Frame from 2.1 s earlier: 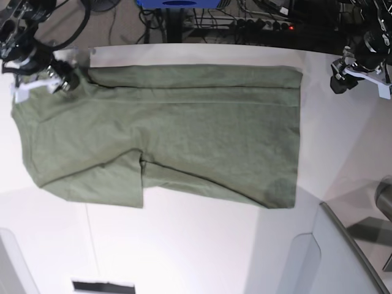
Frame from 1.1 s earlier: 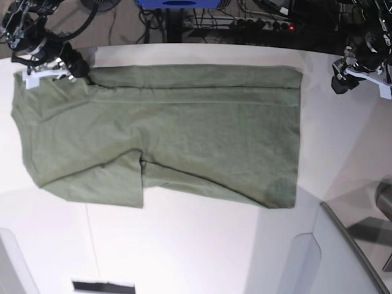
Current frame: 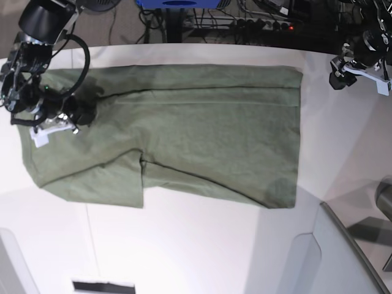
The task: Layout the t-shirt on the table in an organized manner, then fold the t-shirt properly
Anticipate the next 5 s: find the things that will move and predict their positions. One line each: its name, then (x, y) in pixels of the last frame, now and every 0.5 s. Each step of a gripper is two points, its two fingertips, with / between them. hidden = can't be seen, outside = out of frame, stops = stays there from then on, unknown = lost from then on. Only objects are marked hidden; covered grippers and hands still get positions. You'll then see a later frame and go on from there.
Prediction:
robot's left gripper: (353, 77)/(336, 88) (353, 77)/(336, 88) (354, 83)/(337, 94) (354, 82)/(337, 93) (355, 82)/(338, 93) (355, 82)/(337, 93) (356, 82)/(339, 93) (337, 94)/(316, 101) (295, 90)/(270, 88) (300, 76)/(275, 75) (298, 94)/(272, 90)
robot's right gripper: (90, 125)/(90, 125) (103, 147)/(90, 136) (67, 109)/(67, 108) (65, 97)/(64, 96) (52, 103)/(52, 103) (51, 114)/(51, 114) (61, 145)/(61, 145) (27, 130)/(27, 130) (47, 99)/(46, 99) stops

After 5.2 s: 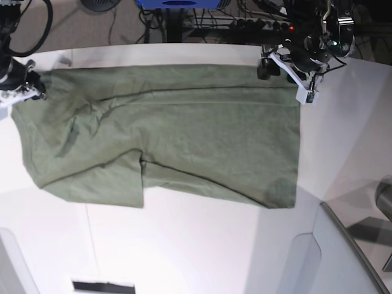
green t-shirt: (159, 130) (159, 130) (161, 128) (162, 127) (162, 127) (162, 127) (163, 122) (163, 120) stops
robot's left gripper: (287, 82)/(262, 79) (289, 80)/(265, 78) (296, 74)/(272, 71) (297, 65)/(273, 61) (296, 82)/(270, 77) (297, 81)/(273, 78) (298, 71)/(273, 68) (298, 68)/(274, 64) (300, 68)/(275, 64) (310, 95)/(284, 90) (314, 122)/(289, 121)
robot's right gripper: (43, 99)/(43, 99) (40, 88)/(40, 88) (40, 80)/(40, 80) (40, 72)/(39, 72) (36, 97)/(36, 97) (36, 91)/(35, 91) (37, 85)/(36, 85) (38, 81)/(38, 81) (37, 81)/(37, 81) (30, 114)/(30, 114) (93, 190)/(70, 183)

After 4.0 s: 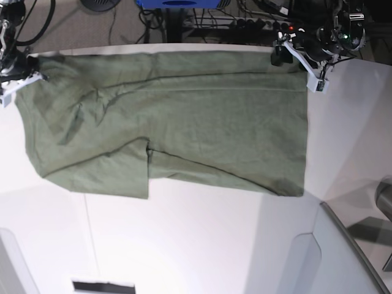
robot's left gripper: (300, 68)/(275, 64) (310, 95)/(284, 90) (314, 122)/(289, 121) (314, 123)/(289, 121) (315, 121)/(290, 120) (314, 115)/(289, 114) (314, 118)/(289, 117) (314, 122)/(289, 121) (299, 120)/(275, 118) (300, 124)/(276, 122) (301, 124)/(277, 121)
robot's right gripper: (37, 81)/(37, 81) (30, 114)/(30, 114) (93, 190)/(70, 183) (106, 183)/(84, 181) (74, 197)/(52, 195) (75, 188)/(54, 187) (67, 184)/(65, 184) (70, 192)/(69, 192) (59, 171)/(58, 171) (66, 175)/(48, 171) (80, 183)/(62, 189)

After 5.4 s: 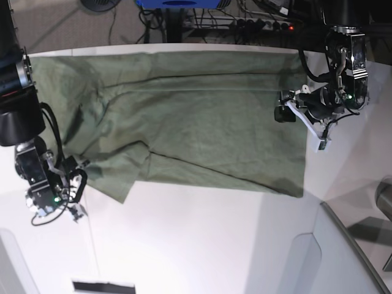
robot's left gripper: (302, 121)/(278, 119) (302, 121)/(278, 119) (302, 121)/(278, 119) (302, 121)/(278, 119) (302, 121)/(278, 119) (303, 126)/(278, 123) (322, 146)/(299, 146) (314, 175)/(292, 176) (296, 168)/(294, 168) (287, 149)/(287, 149) (306, 139)/(297, 138)
robot's right gripper: (80, 174)/(64, 184) (72, 161)/(59, 173) (74, 165)/(60, 177) (75, 170)/(66, 178) (71, 170)/(70, 171) (74, 190)/(73, 191) (77, 191)/(76, 192) stops

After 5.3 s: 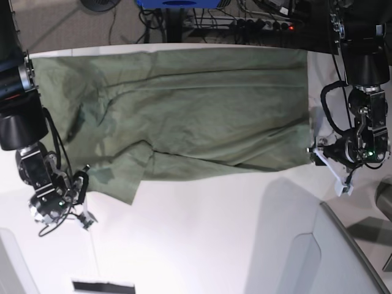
green t-shirt: (164, 115) (164, 115) (164, 116) (164, 117) (164, 122) (163, 125) (162, 128) (161, 127) (160, 120) (159, 115) (159, 113)
robot's left gripper: (329, 156)/(313, 155) (325, 158)/(310, 162) (308, 166)/(294, 168) (303, 182)/(302, 182) (303, 213)/(302, 213) (303, 211)/(303, 211) (310, 202)/(309, 202) (306, 192)/(305, 192) (307, 180)/(307, 180) (312, 165)/(311, 165) (311, 162)/(310, 162)
robot's right gripper: (78, 191)/(77, 192) (78, 191)/(77, 192) (78, 190)/(77, 191) (82, 188)/(82, 189) (60, 209)/(59, 210) (53, 204)/(52, 205) (49, 206)/(48, 206) (42, 191)/(41, 192) (39, 176)/(38, 176) (37, 172)/(36, 173) (35, 166)/(34, 167)

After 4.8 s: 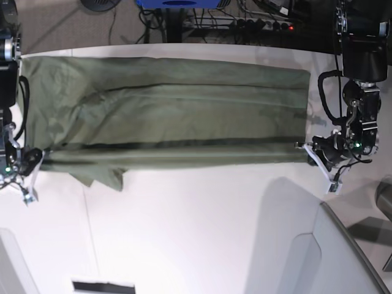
robot's left gripper: (312, 162)/(311, 162) (311, 159)/(310, 159) (320, 154)/(319, 154) (307, 132)/(307, 131) (308, 131)/(307, 131) (307, 133)/(307, 133) (307, 130)/(306, 130) (340, 139)/(316, 137) (377, 119)/(352, 118) (383, 100)/(359, 98) (383, 100)/(359, 98)
robot's right gripper: (35, 169)/(34, 169) (35, 158)/(34, 158) (35, 157)/(34, 157) (37, 145)/(36, 145) (34, 150)/(33, 150) (35, 141)/(33, 141) (40, 140)/(32, 142) (42, 172)/(14, 180) (83, 172)/(66, 180) (93, 165)/(77, 170) (85, 172)/(84, 172)

